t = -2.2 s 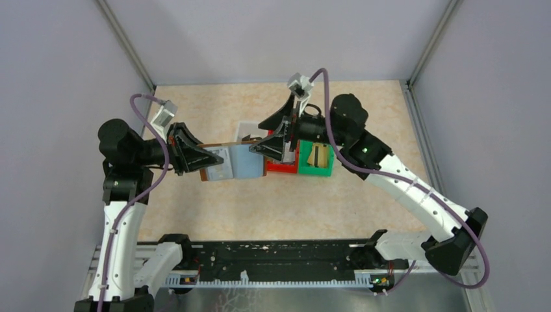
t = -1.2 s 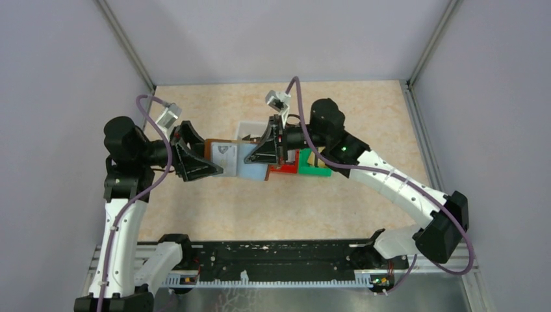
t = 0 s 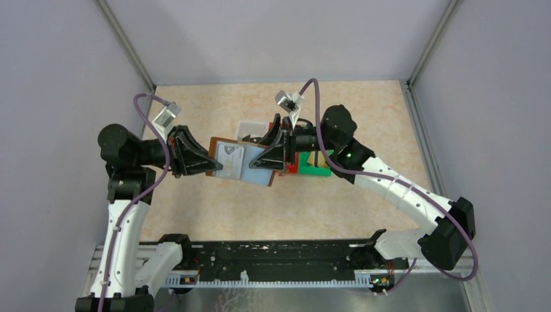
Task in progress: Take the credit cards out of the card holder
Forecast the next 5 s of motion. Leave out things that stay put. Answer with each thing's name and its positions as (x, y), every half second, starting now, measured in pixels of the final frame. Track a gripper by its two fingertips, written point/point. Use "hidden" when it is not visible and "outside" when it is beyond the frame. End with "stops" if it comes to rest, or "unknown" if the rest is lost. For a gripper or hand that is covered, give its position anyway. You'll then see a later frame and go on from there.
brown card holder: (242, 161) (244, 152) (244, 148) (243, 146) (242, 145) (242, 144) (243, 146) stops
silver credit card: (228, 160) (230, 152) (229, 149) (229, 146) (228, 146) (228, 145) (229, 147) stops
robot's left gripper: (222, 164)/(222, 165) (224, 158)/(224, 158) stops
robot's right gripper: (249, 164)/(248, 156) (267, 132)/(271, 118) (247, 153)/(250, 146) (243, 158)/(245, 152) (239, 158)/(240, 155) (235, 153)/(235, 152) (238, 156)/(238, 156) (242, 158)/(242, 158) (240, 156)/(240, 154) (241, 150)/(241, 150) (248, 149)/(248, 149)

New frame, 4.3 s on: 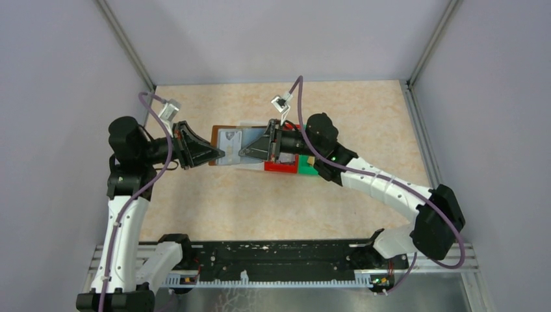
silver credit card: (229, 147) (231, 148) (233, 149) (234, 151) (234, 149) (234, 148) (233, 147) (234, 149) (235, 149) (238, 149) (241, 148)
robot's right gripper: (240, 152)/(240, 152) (247, 149)/(247, 149) (250, 149)/(250, 149) (252, 152)/(252, 152) (250, 153)/(251, 151) (244, 157)/(245, 155) stops

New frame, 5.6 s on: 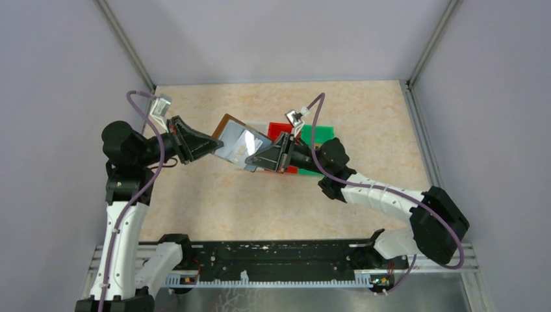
silver credit card: (246, 149) (278, 147) (285, 147) (285, 147) (285, 147) (286, 149) (286, 149) (286, 149) hidden hidden (286, 149)
robot's right gripper: (247, 159)/(247, 159) (284, 158)/(284, 158) (286, 152)/(286, 152) (284, 149)/(284, 149) (289, 148)/(289, 148) (291, 143)/(293, 143) (288, 124)/(301, 125) (266, 134)/(273, 128) (258, 152)/(258, 150) stops

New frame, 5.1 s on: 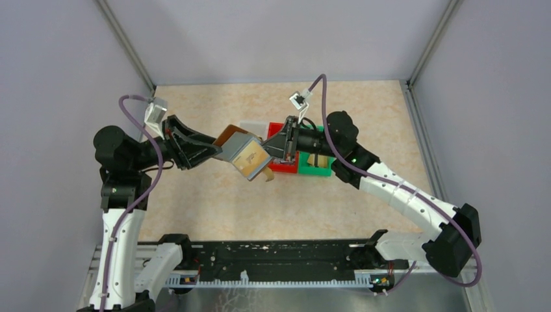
brown card holder: (242, 153) (239, 155) (236, 157) (235, 158) (236, 161) (237, 165) (237, 165) (238, 159) (237, 146) (230, 138) (225, 140)
robot's left gripper: (219, 141)/(221, 149) (218, 147)/(222, 159) (221, 150)/(221, 151) (221, 152)/(221, 152) (222, 156)/(222, 156) (223, 161)/(223, 161) (224, 161)/(224, 161) (222, 150)/(224, 172) (223, 150)/(226, 169) (224, 154)/(223, 164) (223, 161)/(223, 163)
robot's right gripper: (255, 149)/(255, 149) (245, 149)/(245, 149) (246, 154)/(246, 154) (258, 151)/(270, 138) (232, 160)/(241, 138) (229, 162)/(231, 153) (229, 160)/(229, 160) (229, 160)/(229, 160) (242, 136)/(242, 136) (234, 131)/(234, 131) (229, 134)/(229, 134)

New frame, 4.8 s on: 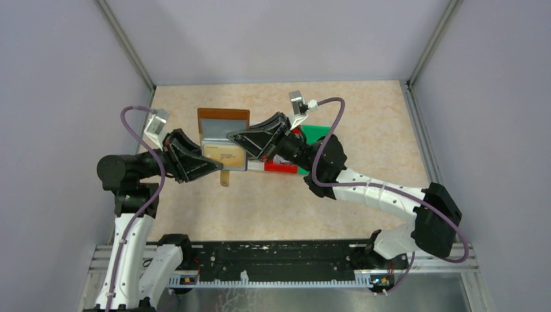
robot's left gripper: (223, 159)/(222, 164) (223, 164)/(223, 166) (223, 166)/(223, 168) (223, 160)/(222, 177) (222, 167)/(221, 171) (223, 169)/(222, 171) (224, 155)/(225, 157) (227, 165)/(227, 166) stops
robot's right gripper: (229, 134)/(229, 134) (228, 138)/(230, 133) (231, 138)/(231, 138) (233, 134)/(233, 134) (232, 137)/(232, 137) (233, 137)/(233, 135) (260, 128)/(266, 123) (235, 155)/(239, 148) (231, 158)/(233, 154) (230, 165)/(232, 160) (232, 146)/(235, 137)

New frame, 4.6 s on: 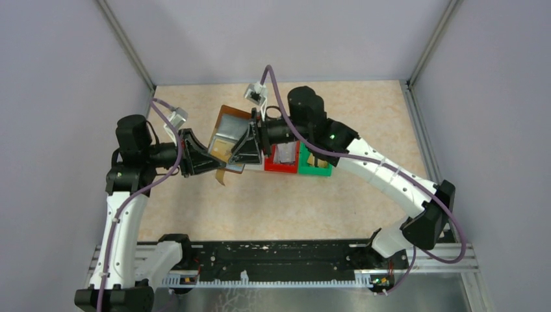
brown card holder: (231, 139) (231, 140) (231, 141) (232, 142) (236, 147) (235, 147) (233, 147) (235, 148) (236, 150) (236, 150) (236, 154)
robot's right gripper: (230, 160)/(232, 152) (231, 145)/(233, 139) (230, 146)/(231, 143) (231, 144)/(231, 144) (236, 150)/(236, 150) (238, 153)/(239, 151) (238, 152)/(238, 151) (236, 152)/(236, 152) (238, 156)/(242, 152) (242, 145)/(255, 129) (236, 152)/(239, 142)

